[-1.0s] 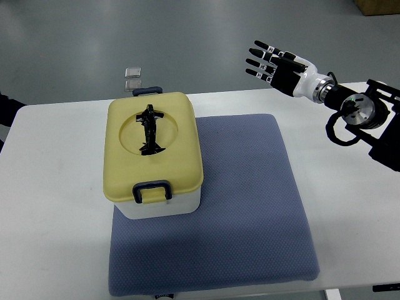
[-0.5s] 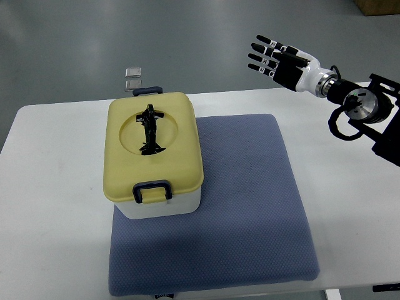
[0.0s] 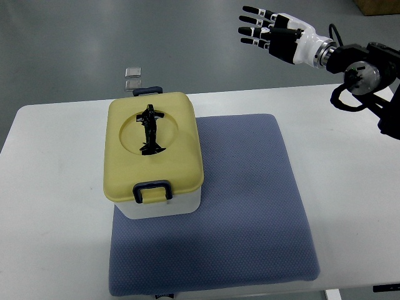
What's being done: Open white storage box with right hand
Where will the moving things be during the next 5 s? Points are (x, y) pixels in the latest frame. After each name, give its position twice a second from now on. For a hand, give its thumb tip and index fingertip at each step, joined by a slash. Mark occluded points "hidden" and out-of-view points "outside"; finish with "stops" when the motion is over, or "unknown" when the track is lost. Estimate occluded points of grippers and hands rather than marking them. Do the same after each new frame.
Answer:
yellow box lid: (153, 146) (153, 146) (153, 146) (153, 146) (153, 146) (153, 146) (153, 146) (153, 146) (151, 142) (174, 121) (227, 93)
five-fingered robot hand: (260, 35)/(243, 8) (218, 42)/(208, 7) (199, 78)/(162, 34) (176, 107)/(121, 80) (163, 124)/(108, 110) (163, 127)/(113, 115) (163, 129)/(118, 120) (160, 127)/(133, 127) (155, 117)/(141, 117) (179, 91)/(169, 90) (235, 62)/(224, 61)

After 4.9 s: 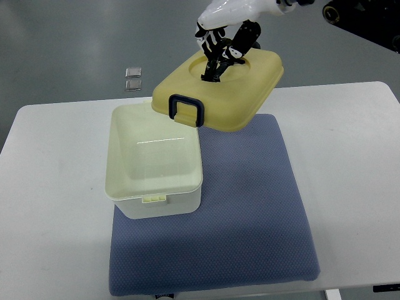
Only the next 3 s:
yellow box lid: (217, 89) (271, 111) (266, 139) (259, 159) stops
five-fingered robot hand: (225, 57)/(214, 56) (277, 83)/(267, 81) (275, 114)/(264, 113) (275, 131)/(234, 108) (272, 105)/(238, 84) (269, 79)/(241, 60) (266, 53)/(244, 36)

